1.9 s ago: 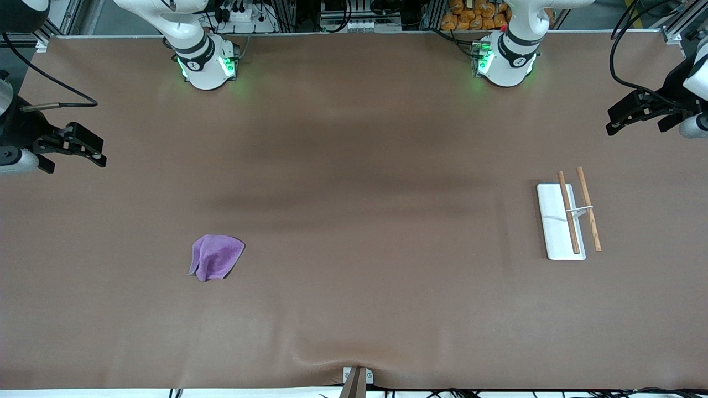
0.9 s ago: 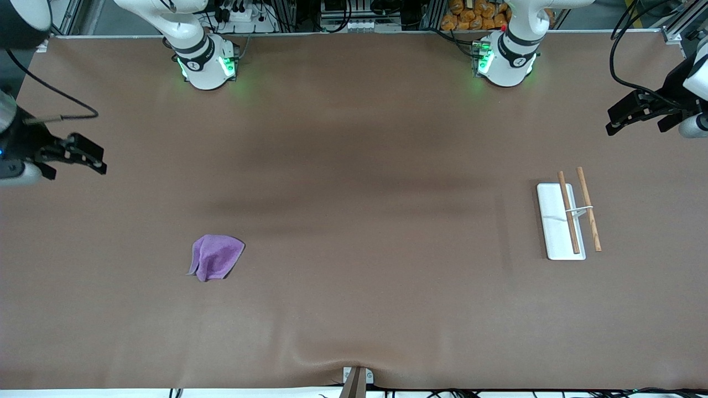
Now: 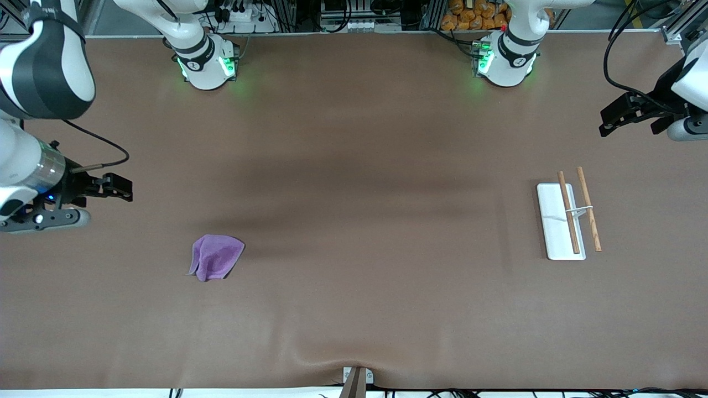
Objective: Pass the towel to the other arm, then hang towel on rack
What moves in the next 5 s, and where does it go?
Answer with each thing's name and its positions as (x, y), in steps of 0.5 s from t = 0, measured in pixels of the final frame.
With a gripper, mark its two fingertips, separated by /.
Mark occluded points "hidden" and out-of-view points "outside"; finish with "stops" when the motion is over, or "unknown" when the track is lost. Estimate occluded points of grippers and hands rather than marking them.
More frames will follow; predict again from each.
purple towel: (217, 256) (217, 256) (217, 256) (217, 256) (217, 256) (218, 256) (220, 257) (247, 251) (282, 243) (338, 248) (389, 248)
robot's left gripper: (603, 133)/(651, 130) (602, 133)/(650, 130) (603, 132)/(650, 129) (604, 132)/(652, 129) (606, 132)/(653, 129) (607, 133)/(654, 130) (605, 135)/(652, 132) (609, 134)/(657, 133) (611, 134)/(659, 133) (610, 135)/(657, 133) (592, 143)/(638, 143)
robot's right gripper: (86, 202)/(129, 197) (106, 216)/(144, 212) (141, 230)/(171, 231) (183, 240)/(210, 247) (196, 246)/(222, 253) (209, 250)/(226, 254) (215, 252)/(216, 252) (220, 247)/(222, 247) (273, 239)/(274, 240) (334, 242)/(335, 243) (384, 240)/(384, 242)

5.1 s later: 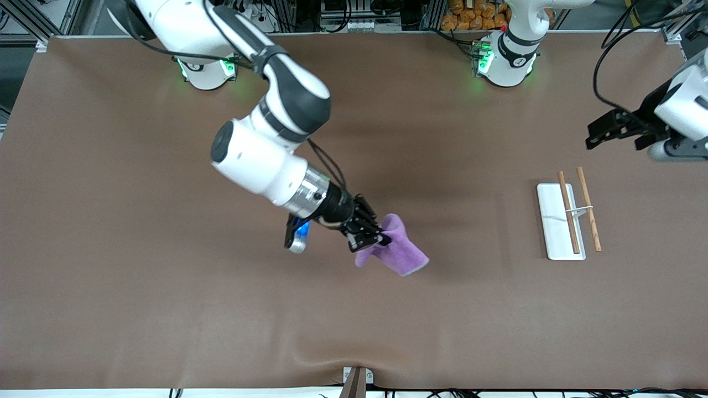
purple towel: (394, 248) (417, 239) (428, 228) (426, 230) (426, 230) (426, 230) (426, 230) (425, 229) (425, 230) (447, 228) (490, 225)
robot's left gripper: (588, 146)/(633, 147) (532, 181)/(569, 175) (511, 219)/(538, 203) (496, 258)/(511, 235) (465, 270)/(473, 239) (452, 267)/(459, 234) (445, 264)/(451, 231) (438, 254)/(442, 236) (442, 244)/(443, 243) (465, 234)/(466, 233) (510, 225)/(510, 225)
robot's right gripper: (389, 240)/(389, 242) (414, 230)/(413, 232) (424, 220)/(424, 222) (423, 221)/(423, 223) (423, 221)/(423, 223) (423, 221)/(423, 223) (423, 221)/(423, 223) (423, 221)/(423, 223) (423, 221)/(423, 223) (423, 220)/(422, 225) (417, 209)/(414, 239)

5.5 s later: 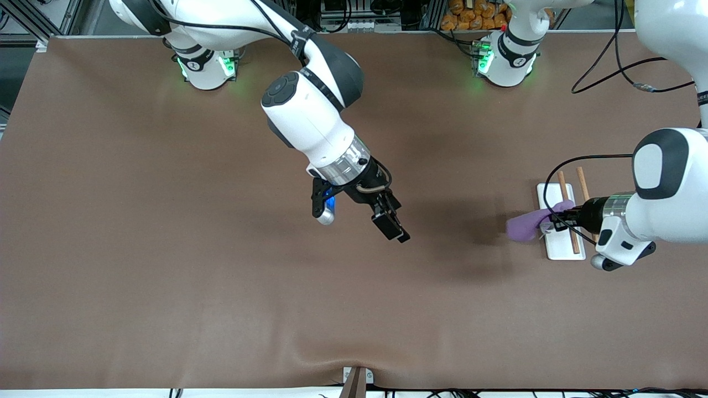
purple towel: (537, 222) (551, 216) (566, 210) (580, 205) stops
robot's left gripper: (551, 217)/(551, 217) (572, 214)/(573, 213) (595, 210)/(596, 210) (626, 204)/(626, 204) (623, 210)/(629, 210) (621, 212)/(646, 209) (651, 213)/(681, 213) (667, 212)/(703, 215) (642, 200)/(684, 201) (606, 189)/(647, 186) (601, 172)/(645, 168)
robot's right gripper: (398, 210)/(406, 239) (378, 195)/(394, 222) (328, 180)/(356, 203) (253, 178)/(290, 193) (178, 188)/(218, 197) (131, 192)/(173, 197) (88, 193)/(135, 194) (80, 168)/(127, 166) (87, 167)/(132, 165) (77, 167)/(125, 164) (73, 167)/(121, 165)

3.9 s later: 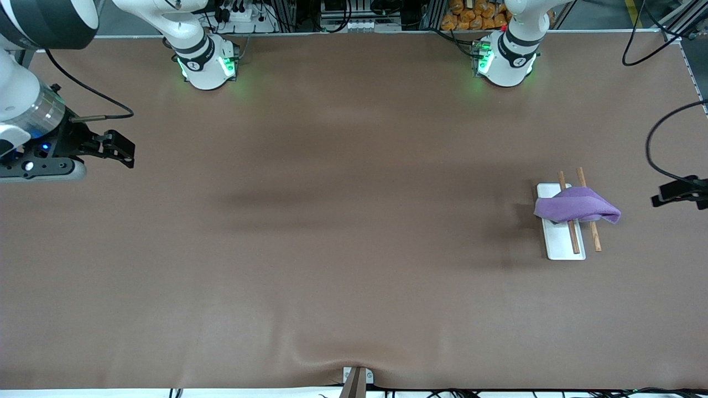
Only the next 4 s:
robot's left gripper: (655, 203)/(697, 205) (609, 191)/(651, 188) (601, 176)/(645, 173) (602, 161)/(648, 158) (593, 147)/(642, 144) (593, 143)/(641, 140) (602, 130)/(650, 125) (603, 126)/(651, 121) (600, 123)/(648, 118)
robot's right gripper: (85, 166)/(131, 164) (80, 167)/(127, 164) (74, 167)/(122, 165) (71, 167)/(120, 164) (69, 167)/(118, 165) stops

